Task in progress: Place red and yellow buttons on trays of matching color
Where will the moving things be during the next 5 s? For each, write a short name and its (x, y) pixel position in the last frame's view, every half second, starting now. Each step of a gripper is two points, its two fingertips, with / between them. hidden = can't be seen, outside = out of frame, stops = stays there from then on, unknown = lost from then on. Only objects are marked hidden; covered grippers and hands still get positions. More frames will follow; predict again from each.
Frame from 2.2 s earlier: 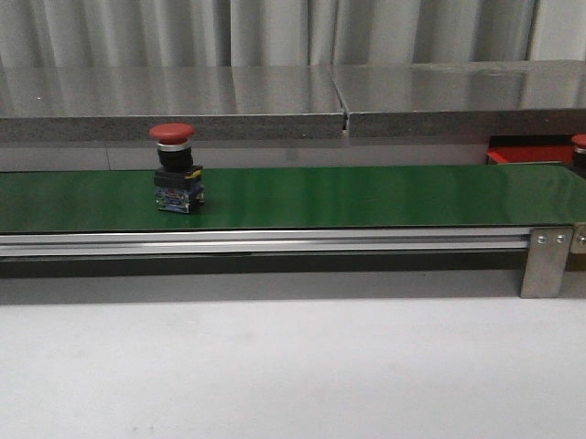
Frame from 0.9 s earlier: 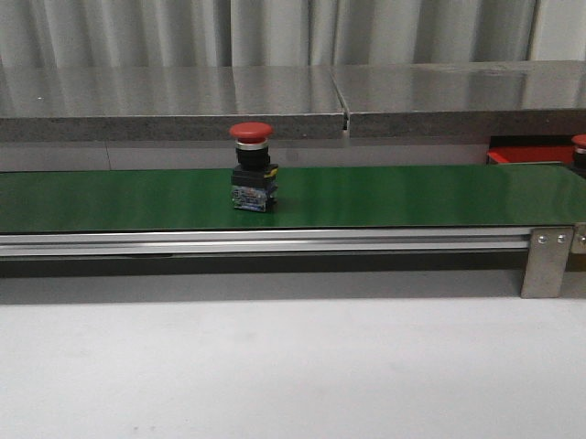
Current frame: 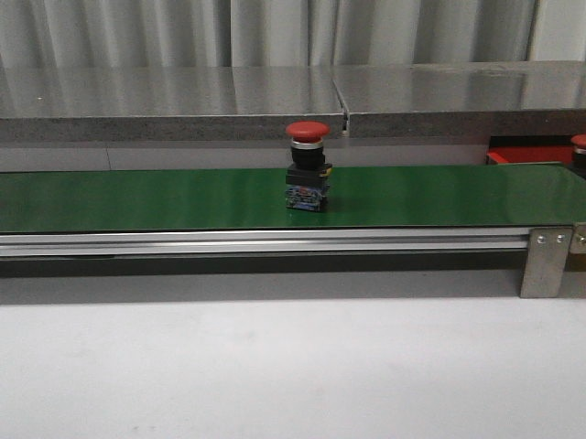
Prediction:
red push button: (308, 166) (338, 166) (368, 166) (397, 165) (428, 164) (459, 164) (489, 163) hidden hidden hidden hidden
yellow push button: hidden (3, 174) (15, 170) (40, 169) (70, 168) (100, 168) (130, 167) (161, 167) (190, 167) (218, 166) (245, 165)
robot's right gripper: outside outside outside outside outside (508, 137)/(566, 134) (475, 148)/(529, 145) (485, 144)/(517, 144) outside outside outside

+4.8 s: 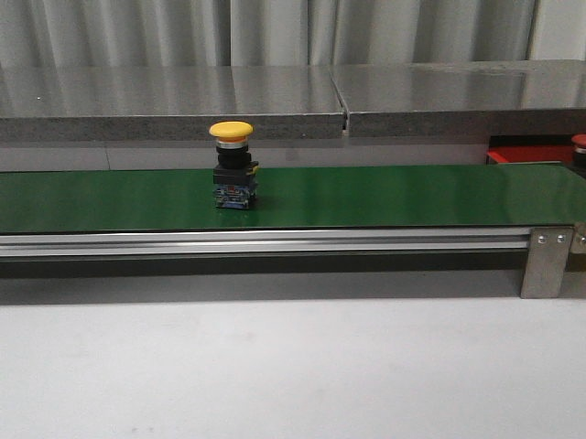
yellow push button: (234, 166) (261, 165) (288, 165) (319, 164) (346, 163) (373, 163) (401, 162) (432, 161) (462, 161) (491, 160) (512, 131)
robot's right gripper: outside outside outside outside outside outside outside (557, 93)/outside (504, 149)/(546, 147) (491, 146)/(533, 139) (502, 143)/(528, 139)

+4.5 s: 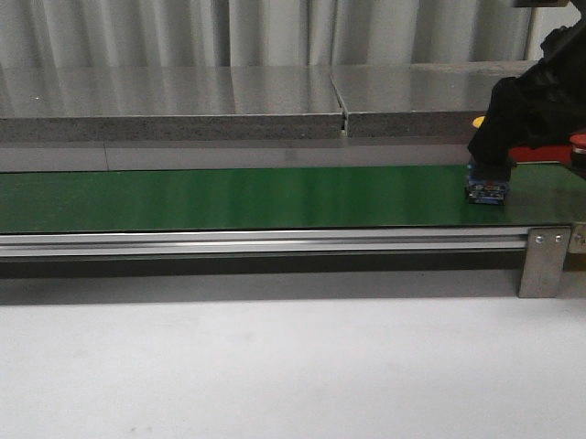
yellow push button: (491, 160) (512, 131) (525, 114) hidden hidden hidden hidden hidden hidden hidden hidden
robot's right gripper: (491, 146)/(533, 139) (502, 143)/(528, 139) (577, 33)/outside outside outside outside outside outside outside outside outside

